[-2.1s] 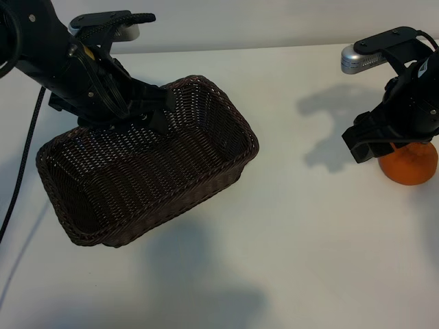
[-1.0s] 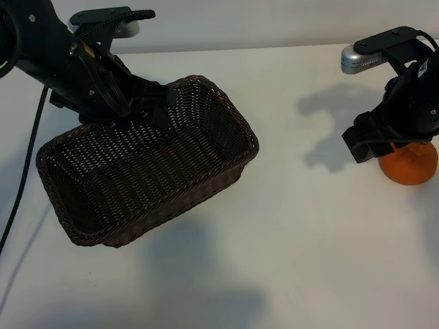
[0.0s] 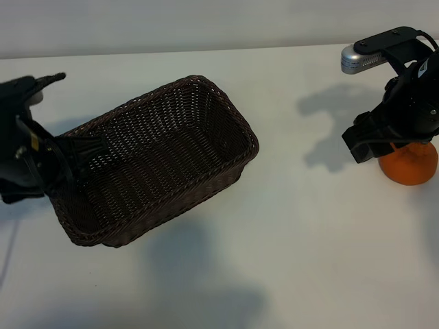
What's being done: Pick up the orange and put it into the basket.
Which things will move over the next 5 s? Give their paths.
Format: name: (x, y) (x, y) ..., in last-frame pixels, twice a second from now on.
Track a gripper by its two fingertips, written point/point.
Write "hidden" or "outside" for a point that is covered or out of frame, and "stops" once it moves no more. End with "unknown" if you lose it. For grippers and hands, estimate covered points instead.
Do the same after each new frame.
dark brown wicker basket: (147, 162) (147, 162) (147, 162) (147, 162) (153, 167) (167, 181) (166, 185) (157, 172) (171, 134) (192, 100) (233, 111)
robot's left gripper: (44, 186)/(83, 174) (32, 208)/(70, 193) (37, 204)/(73, 187) (65, 215)/(98, 199) (70, 215)/(102, 200) (78, 216)/(100, 205) (80, 214)/(102, 204) (62, 180)/(79, 169) (81, 147)/(94, 134) (111, 110)/(124, 99) (153, 115)/(166, 105)

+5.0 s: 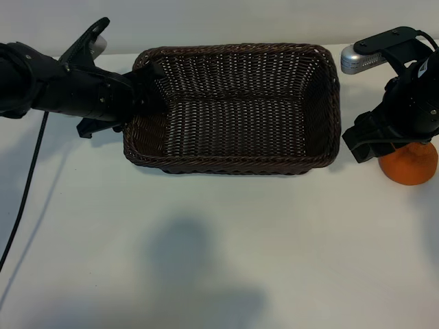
dark brown wicker basket: (233, 110) (232, 122) (233, 131) (234, 136) stops
robot's left gripper: (153, 114)/(166, 104) (154, 125)/(167, 115) (157, 135)/(170, 126) (155, 139)/(177, 123) (125, 120)/(157, 107) (73, 90)/(110, 86) outside outside outside outside outside

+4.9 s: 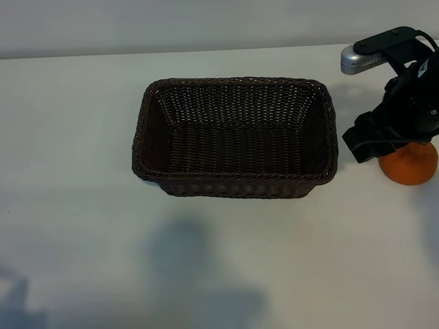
orange: (407, 158) (407, 158) (407, 158) (407, 158) (408, 158) (408, 158) (382, 144) (339, 123) (299, 106) (278, 136) (271, 147)
robot's right gripper: (360, 155)/(391, 143) (358, 151)/(390, 139) (380, 130)/(416, 122) (427, 123)/outside (404, 144)/(437, 143) (414, 154)/(419, 153) (434, 117)/outside (417, 70)/(423, 70) (293, 91)/(297, 90) (268, 128)/(271, 126) (267, 141)/(272, 139)

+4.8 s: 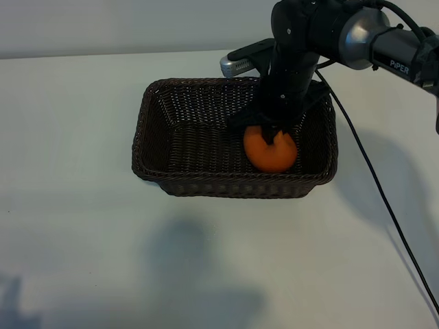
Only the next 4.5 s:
robot's right gripper: (267, 140)/(271, 139) (255, 143)/(281, 132) (275, 67)/(310, 52) (429, 24)/outside outside outside outside outside outside outside

